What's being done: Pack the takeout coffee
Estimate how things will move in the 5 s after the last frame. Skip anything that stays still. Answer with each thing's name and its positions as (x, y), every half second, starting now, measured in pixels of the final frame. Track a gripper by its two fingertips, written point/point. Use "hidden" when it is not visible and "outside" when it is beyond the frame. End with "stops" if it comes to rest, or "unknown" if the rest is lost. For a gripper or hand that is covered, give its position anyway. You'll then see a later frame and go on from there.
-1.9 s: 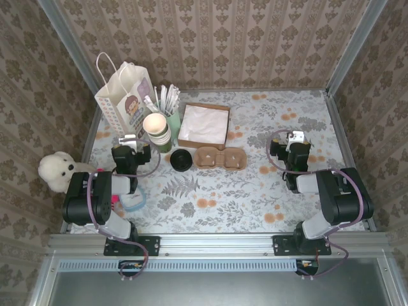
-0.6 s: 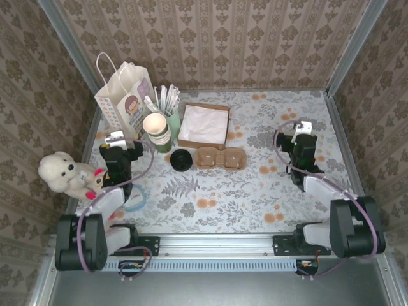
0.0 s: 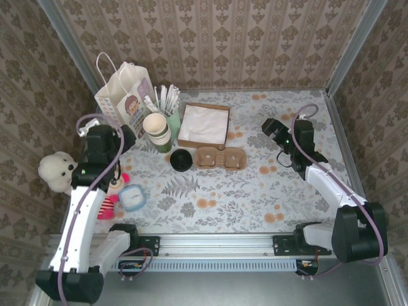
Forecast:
green paper cup: (156, 128) (156, 128) (156, 128) (157, 126) (157, 124) (157, 122) (157, 121) (189, 152) (210, 170) (214, 178) (214, 181)
robot's left gripper: (103, 146)/(125, 131) (130, 138)/(146, 129) (141, 133)/(149, 129) (144, 131)/(148, 129) (146, 126)/(146, 126) (144, 120)/(144, 120) (139, 114)/(139, 114) (177, 148)/(177, 148) (202, 161)/(202, 161) (206, 170)/(206, 170) (204, 172)/(206, 173)
robot's right gripper: (267, 123)/(282, 135) (257, 120)/(273, 132) (247, 121)/(265, 126) (247, 121)/(265, 124) (248, 120)/(266, 123) (249, 119)/(267, 122) (233, 132)/(252, 124) (229, 134)/(249, 124) (243, 139)/(264, 139) (247, 146)/(267, 148) (247, 147)/(268, 149)

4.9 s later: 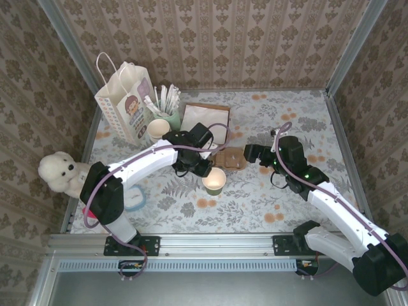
robot's left gripper: (204, 172)/(206, 173) (202, 167)/(210, 171) (169, 161)/(191, 159) (162, 170)/(178, 163) (168, 167)/(178, 163) (168, 167)/(176, 163) (169, 167)/(174, 165) (171, 167)/(172, 166) (170, 166)/(172, 166) (173, 161)/(174, 161) (175, 161)/(175, 161)
robot's right gripper: (247, 147)/(268, 149) (247, 147)/(268, 149) (249, 139)/(270, 142) (248, 135)/(269, 139) (237, 135)/(256, 132) (227, 143)/(244, 135) (224, 145)/(241, 136) (223, 146)/(240, 136) (221, 147)/(238, 137) (217, 140)/(234, 135) (188, 150)/(198, 149)

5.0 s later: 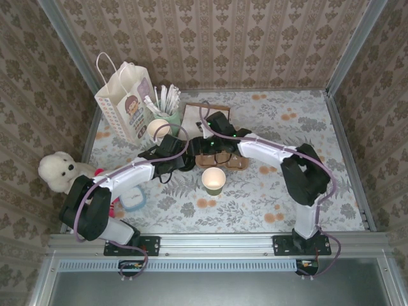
black cup lid: (185, 159) (185, 159) (185, 158) (188, 154) (193, 148) (198, 149) (199, 144) (200, 131) (204, 130) (207, 129) (207, 130)
robot's left gripper: (175, 161)/(175, 161) (174, 161)/(174, 161) (176, 160)/(176, 160) (174, 159)/(179, 157) (170, 148)/(181, 148) (188, 140)/(195, 145) (193, 137)/(194, 138) (191, 122)/(192, 123) (198, 123)/(199, 125) (201, 121)/(202, 122) (202, 121)/(202, 122)
robot's right gripper: (188, 150)/(197, 150) (185, 155)/(191, 155) (187, 156)/(191, 156) (191, 153)/(194, 152) (198, 143)/(201, 142) (200, 147)/(203, 146) (201, 142)/(211, 136) (212, 133)/(226, 121) (208, 129)/(217, 119) (208, 126)/(212, 121) (208, 126)/(211, 123)

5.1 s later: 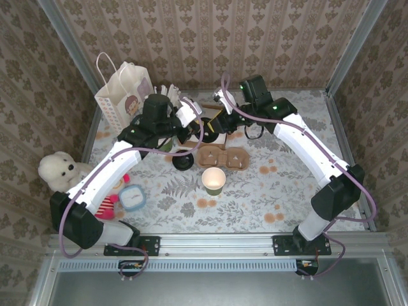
black cup lid: (207, 130) (214, 125) (207, 128) (197, 131) (195, 134) (192, 139) (189, 144) (189, 145) (190, 142) (194, 146) (200, 154)
robot's left gripper: (202, 121)/(202, 122) (181, 113)/(192, 127) (168, 106)/(183, 113) (176, 113)/(183, 117) (178, 124)/(181, 130) (181, 127)/(183, 136) (184, 134)/(185, 141) (185, 137)/(185, 140) (186, 138)/(186, 138) (179, 130)/(179, 130) (191, 151)/(191, 151)
robot's right gripper: (208, 126)/(211, 123) (219, 118)/(221, 115) (212, 123)/(213, 120) (199, 131)/(200, 131) (196, 136)/(196, 136) (193, 141)/(193, 141) (191, 145)/(191, 145) (190, 147)/(190, 147) (190, 148)/(189, 146) (213, 149)/(225, 120) (247, 142)/(271, 143)

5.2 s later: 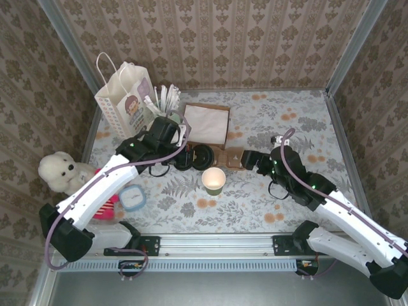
black cup lid: (201, 157) (214, 174) (214, 177) stops
robot's left gripper: (192, 156)/(192, 156) (207, 170)/(207, 170) (206, 174)/(206, 174) stops
robot's right gripper: (246, 153)/(268, 157) (241, 165)/(260, 172) (234, 171)/(251, 177) (231, 172)/(248, 177) (230, 174)/(246, 178) (229, 175)/(246, 179) (228, 177)/(244, 182) (227, 179)/(243, 183) stops

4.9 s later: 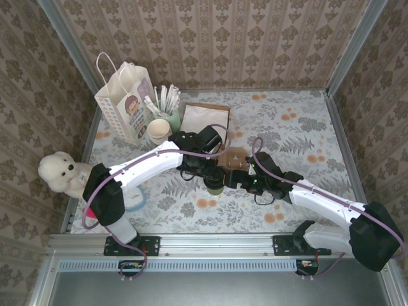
robot's right gripper: (226, 181)/(243, 186) (226, 182)/(243, 189) (232, 168)/(248, 177) (223, 170)/(239, 178) (222, 172)/(236, 181) (222, 170)/(237, 179) (223, 169)/(239, 175) (225, 175)/(241, 174) (217, 184)/(232, 178) (214, 185)/(230, 178) (223, 197)/(241, 190)

